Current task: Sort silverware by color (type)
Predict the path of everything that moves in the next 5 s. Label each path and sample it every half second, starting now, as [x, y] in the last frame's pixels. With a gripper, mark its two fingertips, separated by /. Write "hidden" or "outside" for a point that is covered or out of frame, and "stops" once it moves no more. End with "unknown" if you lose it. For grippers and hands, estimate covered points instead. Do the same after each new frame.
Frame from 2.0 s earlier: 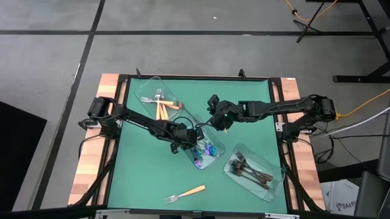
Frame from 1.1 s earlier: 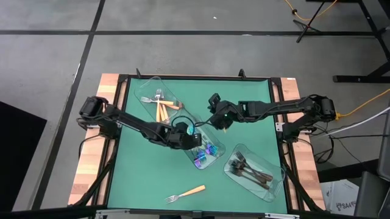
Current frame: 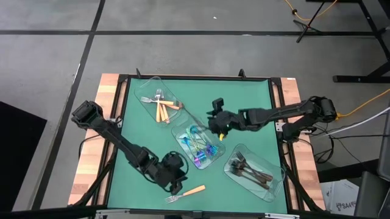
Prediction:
wooden-handled fork: [185, 194] [185, 194] [185, 194] [185, 194] [185, 194] [186, 192] [183, 184] [179, 171] [173, 140] [167, 106] [162, 88]
robot's left gripper: [186, 174]/[187, 178] [187, 191]/[187, 195] [185, 191]/[185, 196] [183, 193]/[183, 197] [183, 192]/[183, 196] [184, 192]/[184, 193] [183, 184]/[183, 185] [179, 171]/[179, 171] [170, 137]/[170, 138] [167, 102]/[167, 103] [160, 83]/[160, 84]
robot's right gripper: [208, 115]/[208, 111] [207, 131]/[206, 126] [207, 136]/[207, 132] [207, 136]/[207, 132] [207, 136]/[207, 132] [207, 136]/[207, 132] [207, 136]/[207, 132] [208, 133]/[207, 129] [209, 130]/[208, 126] [208, 129]/[208, 124] [208, 117]/[208, 113]

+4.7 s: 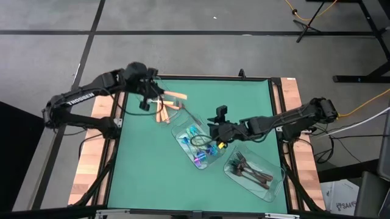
wooden-handled fork: [165, 92] [160, 85] [158, 84] [159, 91] [158, 98] stops
robot's left gripper: [165, 93]/[164, 94] [159, 80]/[159, 81] [159, 84]/[159, 85] [159, 91]/[159, 92] [158, 98]/[158, 99] [158, 102]/[158, 103] [158, 100]/[158, 102] stops
robot's right gripper: [208, 124]/[208, 120] [207, 116]/[207, 111] [208, 112]/[208, 108] [208, 112]/[208, 108] [208, 112]/[208, 108] [208, 112]/[208, 108] [208, 112]/[208, 108] [208, 112]/[208, 108] [208, 112]/[208, 108] [202, 101]/[203, 96] [199, 83]/[200, 80]

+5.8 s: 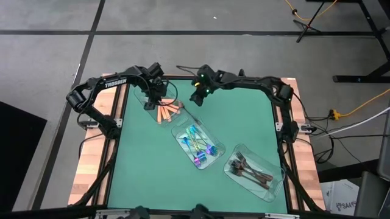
clear tray of iridescent forks: [198, 143] [198, 143] [198, 143] [198, 145] [196, 148] [196, 149] stops
robot's right gripper: [190, 99]/[191, 97] [190, 105]/[191, 102] [188, 109]/[189, 106] [187, 113]/[188, 110] [185, 119]/[186, 116] [186, 115]/[188, 112] [191, 115]/[193, 112] [191, 115]/[192, 112] [193, 119]/[194, 115] [195, 119]/[195, 116] [198, 120]/[198, 117]

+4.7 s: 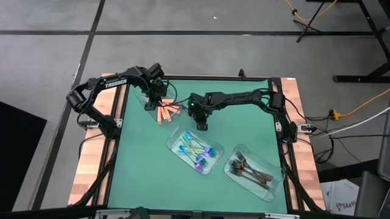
black fork: [192, 114] [194, 112] [198, 109] [202, 106] [203, 105] [204, 105] [205, 103] [207, 101] [211, 101] [222, 111] [231, 128]
robot's left gripper: [162, 102]/[161, 106] [162, 102]/[161, 106] [162, 102]/[161, 106] [162, 102]/[161, 106] [162, 102]/[161, 106] [162, 102]/[161, 106] [162, 102]/[161, 106] [160, 98]/[160, 101] [166, 110]/[165, 115] [168, 111]/[168, 115] [161, 112]/[161, 117]
robot's right gripper: [197, 122]/[197, 119] [199, 118]/[199, 115] [206, 114]/[206, 111] [203, 105]/[204, 102] [201, 103]/[204, 101] [203, 102]/[206, 101] [204, 102]/[205, 101] [204, 101]/[204, 101] [210, 96]/[210, 96] [218, 109]/[218, 109] [229, 126]/[229, 126]

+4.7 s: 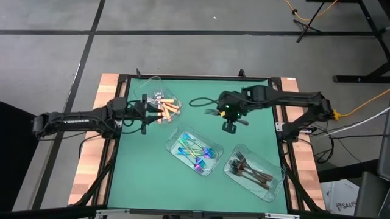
black fork: [227, 117] [235, 135] [243, 152] [250, 170] stops
robot's left gripper: [164, 111]/[164, 116] [158, 111]/[159, 116] [156, 112]/[156, 117] stops
robot's right gripper: [223, 115]/[223, 115] [232, 133]/[232, 133] [242, 149]/[242, 149] [250, 171]/[250, 171] [250, 169]/[250, 169] [250, 168]/[250, 168] [250, 171]/[251, 168] [243, 171]/[242, 169] [251, 144]/[251, 143] [261, 125]/[260, 124] [258, 126]/[258, 125]

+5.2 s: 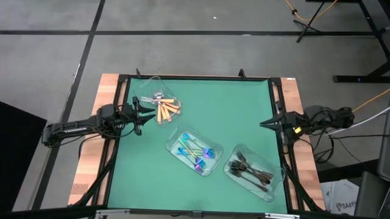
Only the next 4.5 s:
robot's right gripper: [259, 126]/[259, 125] [256, 127]/[256, 126] [253, 131]/[253, 130] [252, 133]/[252, 132] [250, 136]/[250, 135] [247, 129]/[247, 128] stops

